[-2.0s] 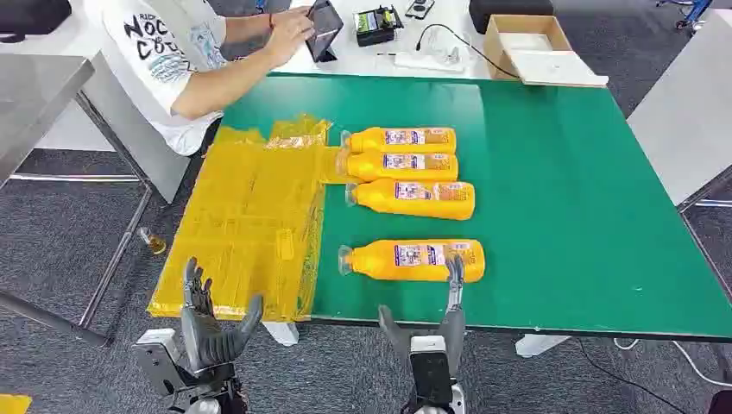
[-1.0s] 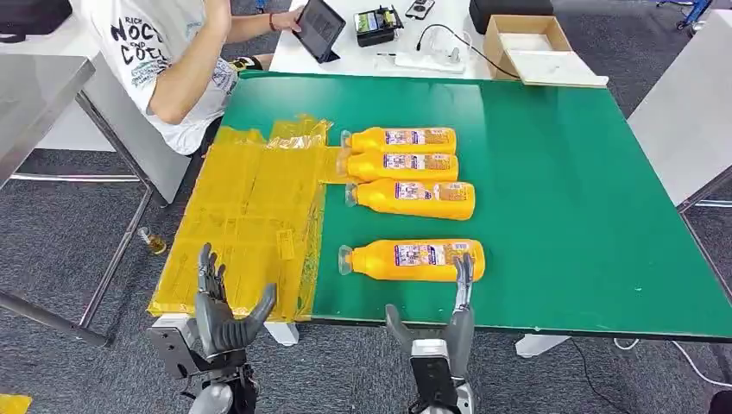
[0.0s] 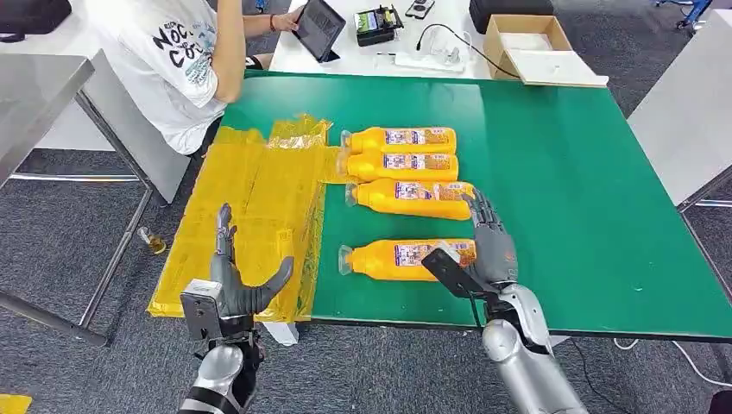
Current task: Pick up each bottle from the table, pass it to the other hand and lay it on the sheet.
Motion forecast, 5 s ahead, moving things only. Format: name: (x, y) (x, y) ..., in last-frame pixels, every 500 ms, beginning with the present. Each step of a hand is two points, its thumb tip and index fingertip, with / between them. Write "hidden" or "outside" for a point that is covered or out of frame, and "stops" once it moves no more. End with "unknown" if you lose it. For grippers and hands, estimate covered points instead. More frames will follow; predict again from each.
orange detergent bottle: (414, 260) (414, 260) (414, 260) (414, 260) (414, 256) (415, 251) (414, 247) (417, 236) (457, 194) (460, 178) (409, 200)
left robot hand: (289, 258)/(225, 205) (289, 260)/(226, 207) (288, 261)/(227, 209) (287, 262)/(228, 210) (288, 262)/(230, 213) (290, 262)/(233, 214) (292, 264)/(234, 214) (292, 263)/(234, 214) (293, 254)/(238, 204) (300, 251)/(251, 196) (316, 257)/(278, 190)
right robot hand: (440, 246)/(465, 196) (434, 258)/(449, 204) (427, 270)/(433, 212) (421, 282)/(416, 220) (429, 282)/(421, 220) (435, 277)/(425, 224) (434, 273)/(425, 227) (434, 267)/(432, 222) (446, 235)/(486, 190) (438, 226)/(496, 180) (398, 249)/(441, 203)
human hand on the left: outside outside outside (240, 3)/(247, 1) (233, 3)/(240, 3) (227, 3)/(236, 6) (225, 4)/(234, 7) (224, 5)/(234, 10) (228, 8)/(239, 13) stops

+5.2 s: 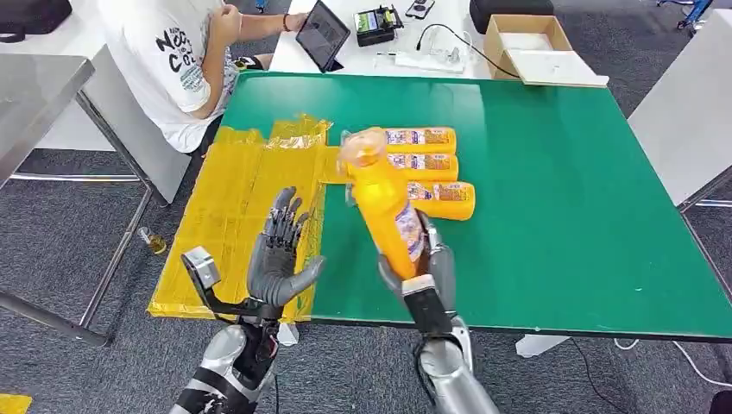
orange detergent bottle: (389, 209) (321, 226) (301, 238) (293, 247) (291, 248) (291, 249) (283, 236) (274, 220) (265, 203) (253, 221) (251, 234)
orange detergent bottle: (413, 198) (413, 198) (413, 198) (413, 198) (413, 198) (413, 198) (413, 198) (413, 198) (413, 198) (413, 198) (434, 211)
left robot hand: (323, 260)/(289, 188) (336, 264)/(301, 206) (331, 266)/(300, 206) (325, 263)/(302, 208) (320, 261)/(306, 214) (319, 260)/(306, 218) (307, 248)/(299, 207) (291, 234)/(292, 193) (275, 219)/(284, 179) (269, 238)/(279, 202) (271, 253)/(283, 204)
right robot hand: (382, 258)/(419, 213) (335, 286)/(353, 222) (315, 295)/(334, 232) (307, 298)/(325, 239) (305, 297)/(321, 239) (302, 297)/(318, 235) (329, 287)/(346, 216) (362, 273)/(382, 194) (396, 260)/(417, 171) (408, 257)/(436, 161) (408, 255)/(433, 160)
human hand on the left: (229, 7)/(239, 11) outside outside outside outside outside outside outside outside (365, 146)/(368, 159) (400, 185)/(405, 209)

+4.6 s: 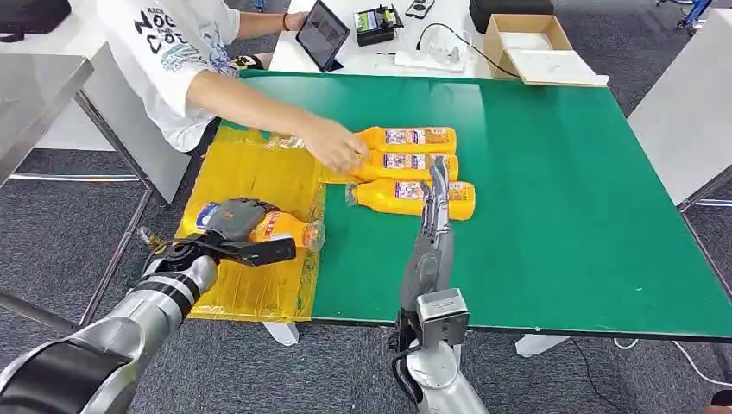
orange detergent bottle: (250, 226) (252, 236) (254, 237) (254, 237) (254, 237) (259, 184) (264, 131) (264, 123) stops
orange detergent bottle: (413, 198) (439, 214) (441, 268) (441, 268) (441, 268) (441, 267) (441, 267) (438, 262) (430, 250) (422, 252) (427, 189)
left robot hand: (268, 244)/(278, 208) (272, 255)/(285, 204) (280, 253)/(286, 202) (279, 245)/(286, 202) (212, 174)/(167, 160) (227, 198)/(169, 172) (243, 222)/(170, 184) (255, 229)/(184, 187) (263, 230)/(194, 188) (269, 230)/(201, 189) (280, 234)/(222, 190)
right robot hand: (409, 257)/(439, 159) (407, 254)/(431, 160) (401, 256)/(421, 164) (399, 256)/(416, 165) (349, 255)/(388, 180) (404, 274)/(424, 204) (459, 294)/(460, 228) (469, 292)/(469, 230) (460, 286)/(460, 230) (451, 286)/(450, 237) (440, 244)/(469, 196)
human hand on the left: (365, 146)/(368, 159) (408, 194)/(414, 222) (408, 242)/(412, 265) (357, 75)/(364, 89) (245, 118)/(252, 129) (239, 113)/(240, 127) (234, 109)/(228, 124) (225, 39)/(237, 59) outside outside outside

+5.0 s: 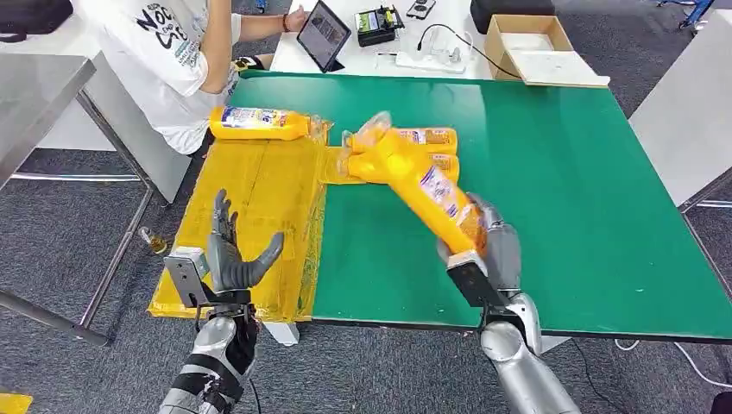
orange detergent bottle: (427, 189) (518, 158) (420, 195) (348, 227) (315, 247) (318, 253) (303, 239) (262, 203) (232, 166) (247, 188) (238, 218)
orange detergent bottle: (400, 169) (400, 169) (400, 169) (404, 172) (418, 209) (434, 262) stops
left robot hand: (280, 234)/(222, 190) (313, 242)/(276, 186) (325, 251)/(301, 186) (329, 253)/(313, 187) (328, 253)/(317, 194) (329, 254)/(323, 209) (320, 240)/(305, 208) (287, 198)/(247, 178) (263, 165)/(205, 143) (270, 200)/(268, 160) (264, 233)/(276, 196)
right robot hand: (440, 244)/(469, 196) (491, 223)/(557, 186) (415, 257)/(461, 214) (356, 286)/(390, 238) (327, 302)/(358, 253) (326, 304)/(358, 256) (339, 297)/(372, 245) (369, 276)/(404, 216) (405, 280)/(447, 185) (407, 248)/(473, 170) (393, 233)/(482, 170)
human hand on the left: outside outside (238, 3)/(247, 11) (309, 78)/(319, 92) (386, 186)/(398, 206) (399, 221)/(409, 239) (367, 160)/(372, 173) (274, 62)/(280, 71) (229, 12)/(236, 19) (226, 17)/(233, 22) (235, 19)/(241, 26)

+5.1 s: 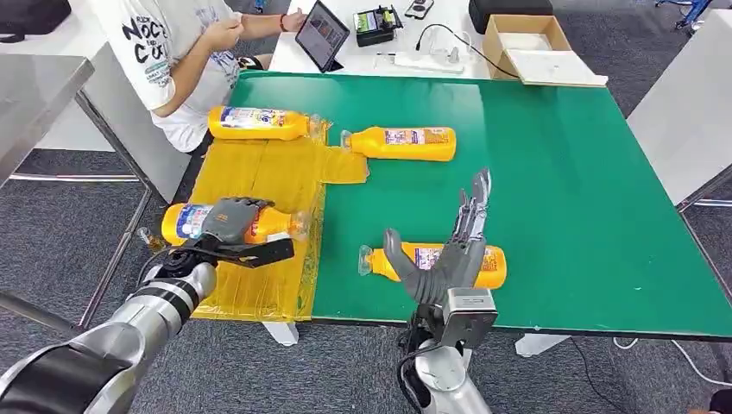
orange detergent bottle: (234, 224) (238, 229) (241, 233) (244, 235) (244, 237) (253, 175) (258, 146) stops
left robot hand: (262, 239)/(273, 204) (268, 244)/(277, 206) (274, 248)/(280, 208) (281, 241)/(283, 198) (268, 200)/(240, 159) (240, 200)/(178, 159) (237, 214)/(165, 171) (247, 222)/(177, 178) (255, 223)/(187, 178) (262, 222)/(198, 178) (270, 222)/(208, 178)
right robot hand: (390, 231)/(484, 170) (385, 233)/(476, 170) (380, 236)/(468, 170) (373, 237)/(456, 173) (359, 246)/(433, 177) (393, 260)/(431, 197) (430, 281)/(444, 217) (444, 290)/(450, 223) (447, 286)/(450, 224) (451, 282)/(450, 227) (455, 277)/(451, 231)
human hand on the left: (237, 19)/(242, 26) (232, 35)/(237, 42) (226, 50)/(232, 57) (217, 70)/(224, 81) (200, 167)/(196, 191) (208, 141)/(209, 163) (226, 91)/(230, 107) (233, 49)/(241, 63) (232, 35)/(242, 51) stops

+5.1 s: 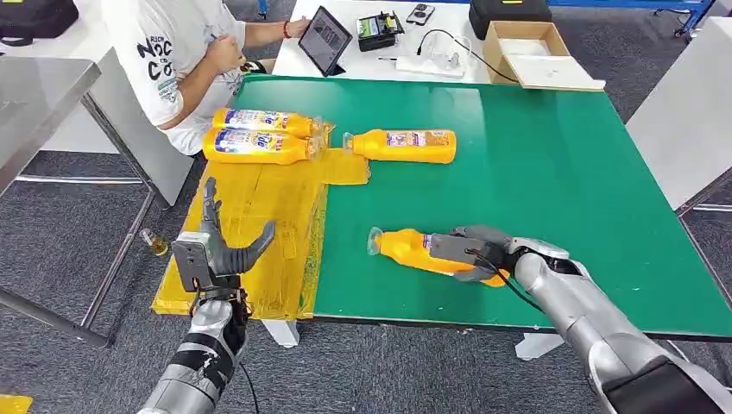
orange detergent bottle: (441, 255) (448, 244) (453, 169) (483, 171) (443, 197) (340, 236) (331, 244) (323, 247) (313, 255) stops
orange detergent bottle: (400, 142) (400, 142) (400, 142) (400, 142) (400, 142) (422, 168) (422, 257) (428, 264) stops
left robot hand: (272, 222)/(210, 178) (271, 225)/(210, 182) (280, 229)/(222, 182) (301, 231)/(250, 177) (329, 248)/(301, 180) (342, 271)/(319, 206) (340, 273)/(336, 199) (340, 270)/(334, 198) (337, 272)/(326, 202) (336, 272)/(327, 209) (335, 269)/(334, 218)
right robot hand: (455, 276)/(451, 231) (461, 270)/(459, 225) (446, 216)/(492, 168) (464, 216)/(522, 173) (433, 238)/(477, 193) (345, 284)/(373, 233) (340, 288)/(363, 237) (334, 290)/(356, 238) (323, 297)/(342, 245) stops
human hand on the left: (232, 40)/(242, 56) (234, 43)/(242, 57) (238, 42)/(245, 54) (249, 41)/(256, 51) (308, 22)/(317, 34) (414, 156)/(412, 175) (406, 238)/(411, 252) (389, 201)/(393, 221) (277, 27)/(288, 45) (217, 24)/(228, 30) (226, 18)/(236, 24)
human hand on the right: (304, 30)/(309, 18) (302, 29)/(307, 17) (303, 25)/(316, 5) (301, 24)/(314, 10) (300, 26)/(310, 17) (299, 29)/(307, 21) (299, 29)/(307, 19) (299, 28)/(307, 19) (299, 26)/(309, 16) (300, 25)/(308, 13) (305, 18)/(303, 1)

